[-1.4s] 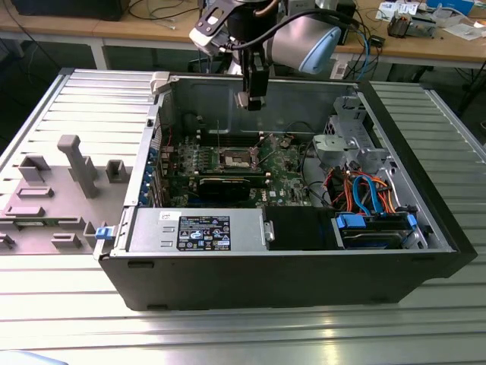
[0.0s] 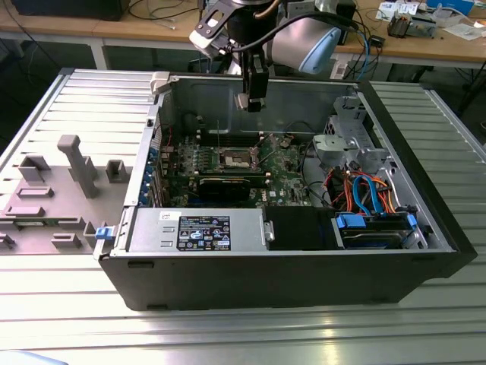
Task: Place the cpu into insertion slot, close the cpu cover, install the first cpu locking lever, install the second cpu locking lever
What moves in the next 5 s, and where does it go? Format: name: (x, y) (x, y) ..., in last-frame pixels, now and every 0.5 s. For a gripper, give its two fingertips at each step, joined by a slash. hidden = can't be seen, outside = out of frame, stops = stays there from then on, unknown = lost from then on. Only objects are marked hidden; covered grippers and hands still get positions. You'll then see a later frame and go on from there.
silver cpu chip: (251, 101) (251, 102) (251, 103) (250, 104) (250, 105) (250, 107) (249, 110) (248, 113) (247, 115) stops
gripper: (253, 111)/(249, 97) (252, 112)/(248, 98) (252, 114)/(248, 99) (252, 115)/(248, 100) (252, 116)/(248, 101) (252, 116)/(248, 102) (251, 120)/(247, 105) (250, 124)/(247, 109) (248, 126)/(246, 111) stops

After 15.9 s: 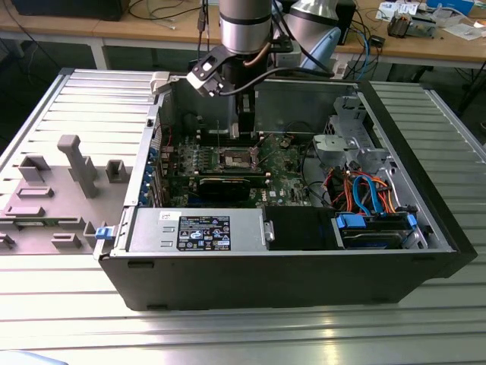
silver cpu chip: (245, 130) (244, 131) (244, 132) (244, 132) (244, 132) (244, 133) (243, 134) (243, 135) (243, 136) (242, 138) (241, 142)
gripper: (244, 141)/(243, 126) (244, 141)/(243, 127) (244, 141)/(243, 127) (244, 142)/(243, 127) (244, 142)/(243, 127) (244, 142)/(243, 128) (244, 142)/(243, 128) (244, 144)/(243, 129) (243, 146)/(242, 132) (242, 149)/(241, 134) (241, 152)/(240, 137)

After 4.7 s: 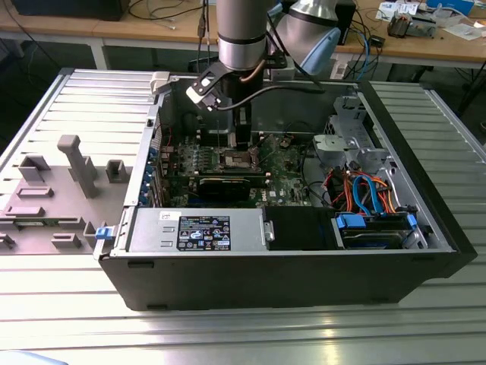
silver cpu chip: (241, 140) (241, 143) (240, 145) (240, 147) (240, 147) (240, 148) (240, 148) (240, 149) (240, 150) stops
gripper: (242, 150)/(241, 135) (241, 153)/(239, 139) (240, 156)/(239, 141) (240, 157)/(239, 142) (240, 157)/(239, 143) (240, 157)/(239, 143) (240, 157)/(239, 143) (240, 158)/(239, 144) (240, 159)/(239, 145) stops

